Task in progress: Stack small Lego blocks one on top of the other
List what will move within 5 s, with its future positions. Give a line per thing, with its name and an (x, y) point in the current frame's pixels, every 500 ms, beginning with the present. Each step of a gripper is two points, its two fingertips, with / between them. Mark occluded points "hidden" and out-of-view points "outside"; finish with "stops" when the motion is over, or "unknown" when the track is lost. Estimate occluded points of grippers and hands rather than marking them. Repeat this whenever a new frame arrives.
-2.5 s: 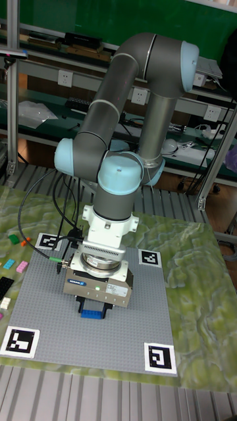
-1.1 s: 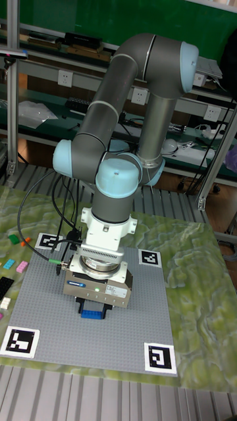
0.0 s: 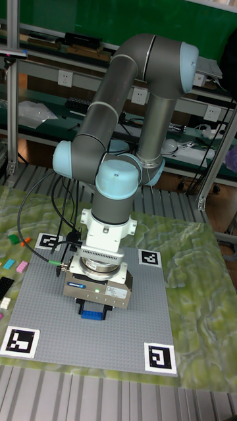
blue Lego brick: (92, 315) (92, 315) (92, 315) (92, 315) (92, 315) (93, 313) (100, 302) (98, 306) (95, 309) (94, 312) (94, 313)
gray Lego baseplate with markers: (93, 306) (93, 306) (93, 306) (93, 306) (94, 306) (94, 304) (96, 297) stops
robot gripper: (80, 313)/(104, 318) (80, 313)/(104, 318) (80, 313)/(104, 318) (80, 313)/(104, 318) (81, 313)/(104, 317) (81, 311)/(105, 316) (89, 302)/(111, 304) (86, 305)/(109, 308) (84, 307)/(107, 312) (82, 310)/(106, 315) (83, 311)/(106, 316)

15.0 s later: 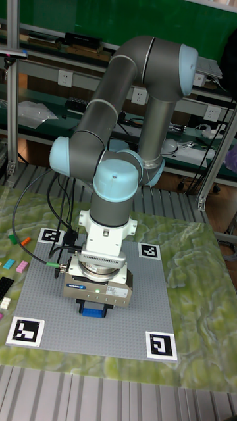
blue Lego brick: (93, 313) (92, 313) (92, 313) (92, 313) (93, 314) (94, 312) (95, 311) (94, 316) (93, 322) (93, 325) (93, 327)
robot gripper: (81, 312)/(104, 316) (80, 312)/(104, 316) (80, 312)/(103, 316) (81, 312)/(104, 316) (81, 313)/(105, 317) (82, 312)/(106, 315) (83, 310)/(107, 314) (82, 316)/(106, 320) (81, 321)/(105, 325) (81, 323)/(105, 327) (81, 325)/(106, 329)

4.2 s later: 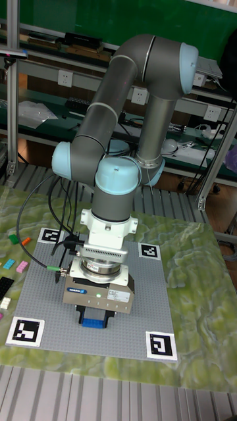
blue Lego brick: (93, 323) (93, 325) (93, 327) (94, 329) (93, 329) (93, 328) (94, 327) (94, 325) (94, 321) (94, 317) (92, 321)
robot gripper: (80, 322)/(105, 326) (81, 324)/(105, 328) (81, 326)/(106, 330) (81, 328)/(106, 332) (81, 328)/(106, 332) (81, 327)/(106, 331) (82, 326)/(106, 330) (82, 324)/(106, 328) (82, 320)/(106, 324) (82, 316)/(106, 321) (80, 320)/(104, 324)

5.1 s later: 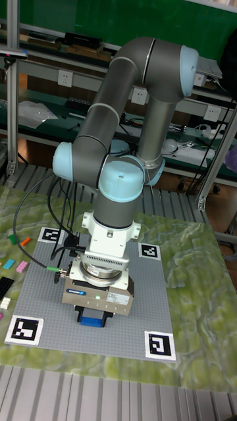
blue Lego brick: (91, 322) (91, 322) (91, 322) (91, 322) (91, 324) (92, 325) (92, 326) (92, 326) (92, 326) (93, 326) (94, 325)

